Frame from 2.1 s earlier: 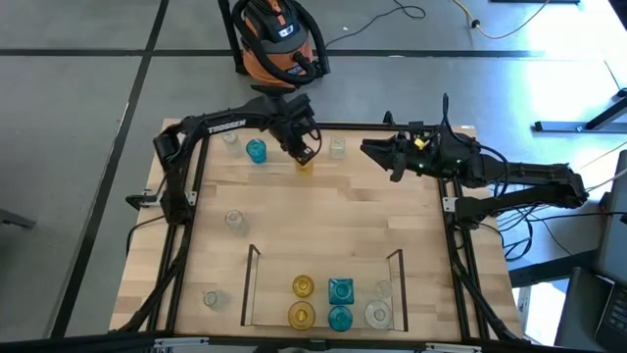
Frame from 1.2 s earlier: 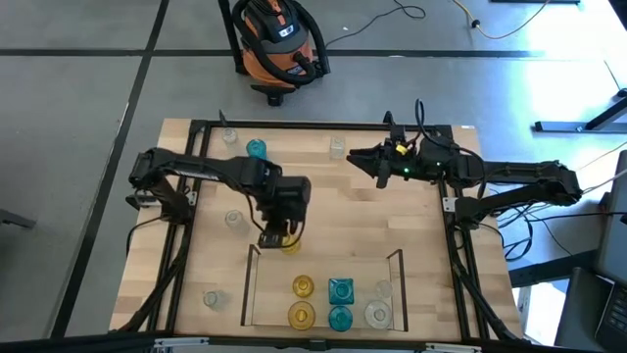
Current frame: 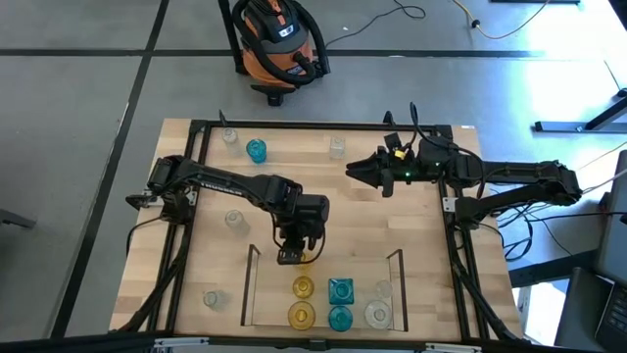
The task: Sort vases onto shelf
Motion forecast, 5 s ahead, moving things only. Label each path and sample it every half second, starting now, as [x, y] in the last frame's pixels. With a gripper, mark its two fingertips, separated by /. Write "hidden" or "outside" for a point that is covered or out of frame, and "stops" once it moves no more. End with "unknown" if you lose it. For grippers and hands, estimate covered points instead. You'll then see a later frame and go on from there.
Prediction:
small clear glass vase: [215, 299] [215, 299] [215, 299] [215, 299] [215, 299] [215, 299] [215, 299] [215, 299] [215, 299] [214, 271] [257, 287]
robot's left gripper: [302, 253]/[301, 255] [303, 253]/[302, 256] [304, 254]/[303, 256] [298, 241]/[297, 244] [244, 227]/[244, 228] [199, 278]/[199, 279] [208, 283]/[209, 290] [210, 290]/[211, 298] [206, 289]/[206, 290] [207, 267]/[207, 268] [250, 278]/[250, 279]
robot's right gripper: [347, 171]/[347, 167] [347, 172]/[347, 167] [347, 172]/[347, 167] [347, 172]/[347, 168] [347, 168]/[347, 163] [347, 163]/[348, 158] [347, 162]/[349, 157] [347, 162]/[349, 157] [347, 162]/[349, 157] [348, 158]/[350, 153] [347, 164]/[348, 159]

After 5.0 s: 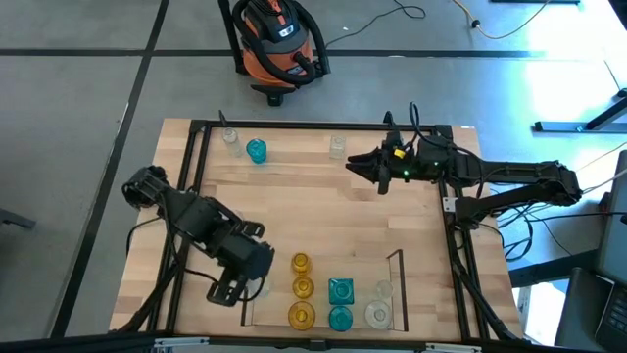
small clear glass vase: [257, 287] [268, 299] [275, 309] [273, 313] hidden hidden hidden hidden hidden [271, 317] [271, 317]
robot's left gripper: [250, 278]/[250, 279] [262, 288]/[262, 289] [275, 304]/[274, 306] [269, 305]/[269, 306] [271, 311]/[271, 313] [272, 311]/[272, 314] [271, 312]/[271, 315] [271, 308]/[271, 317] [267, 307]/[268, 316] [271, 279]/[273, 288] [252, 205]/[257, 211]
robot's right gripper: [347, 164]/[348, 159] [347, 175]/[347, 170] [350, 187]/[351, 181] [350, 190]/[351, 184] stops

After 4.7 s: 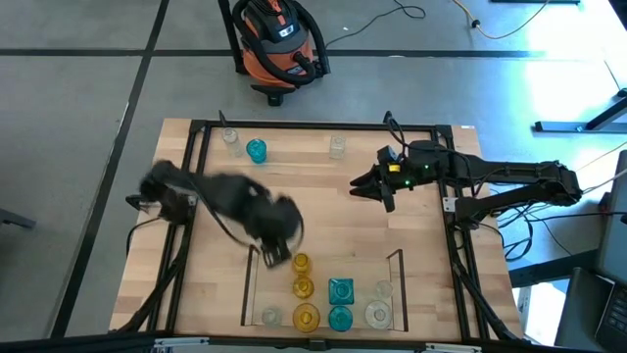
robot's left gripper: [277, 238]/[280, 246] [233, 207]/[238, 212] [231, 211]/[237, 215] [229, 218]/[234, 222] [239, 211]/[241, 212] [269, 231]/[270, 233] [263, 255]/[264, 257] [261, 275]/[262, 277] [266, 282]/[266, 284] [268, 285]/[269, 288] [269, 284]/[270, 288]

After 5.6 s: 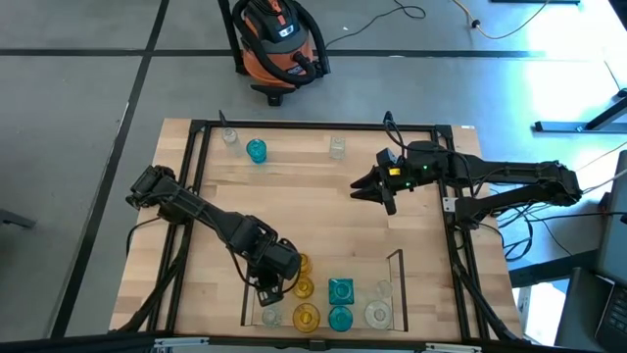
robot's left gripper: [267, 280]/[269, 288] [267, 278]/[270, 288] [267, 274]/[270, 284] [266, 243]/[271, 251] [246, 137]/[252, 142] [230, 121]/[236, 125] [229, 129]/[235, 134] [228, 138]/[234, 143] [232, 138]/[237, 141] [227, 146]/[228, 147] [223, 183]/[224, 184]
robot's right gripper: [351, 194]/[351, 188] [351, 194]/[351, 188] [351, 194]/[351, 187] [351, 194]/[351, 187] [349, 182]/[350, 176] [347, 171]/[349, 166] [348, 167]/[350, 162] stops

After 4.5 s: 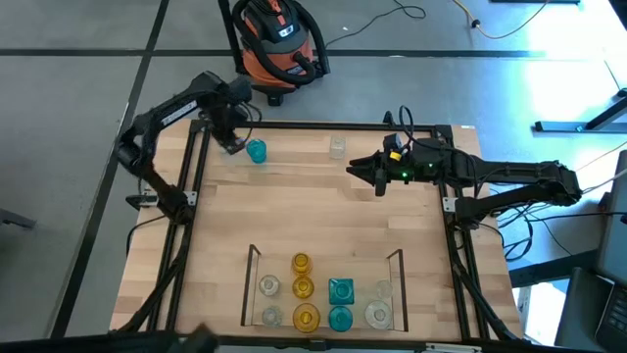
robot's left gripper: [225, 147]/[226, 148] [224, 186]/[224, 188] [247, 223]/[246, 225] [261, 232]/[260, 234] [255, 241]/[253, 242] [261, 243]/[259, 244] [263, 249]/[260, 250] [262, 255]/[260, 256] stops
robot's right gripper: [348, 168]/[350, 163] [348, 163]/[351, 158] [350, 152]/[353, 148] [349, 157]/[352, 153] [349, 157]/[352, 153] [349, 161]/[352, 157] [350, 162]/[352, 158] [351, 169]/[353, 164] stops

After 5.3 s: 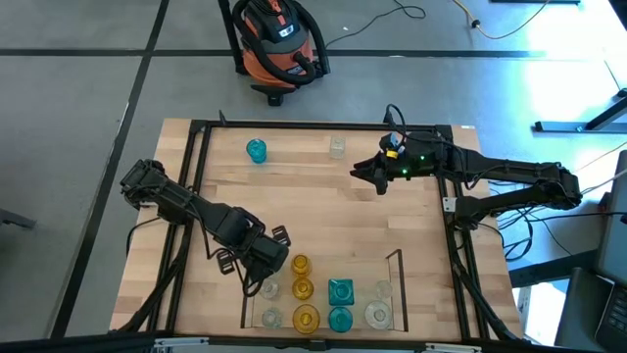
robot's left gripper: [265, 257]/[262, 259] [266, 255]/[262, 257] [265, 255]/[262, 256] [269, 251]/[260, 256] [270, 260]/[260, 265] [273, 262]/[263, 267] [272, 256]/[262, 261] [275, 256]/[265, 261] [273, 258]/[263, 263] [274, 240]/[266, 247] [285, 221]/[281, 231]

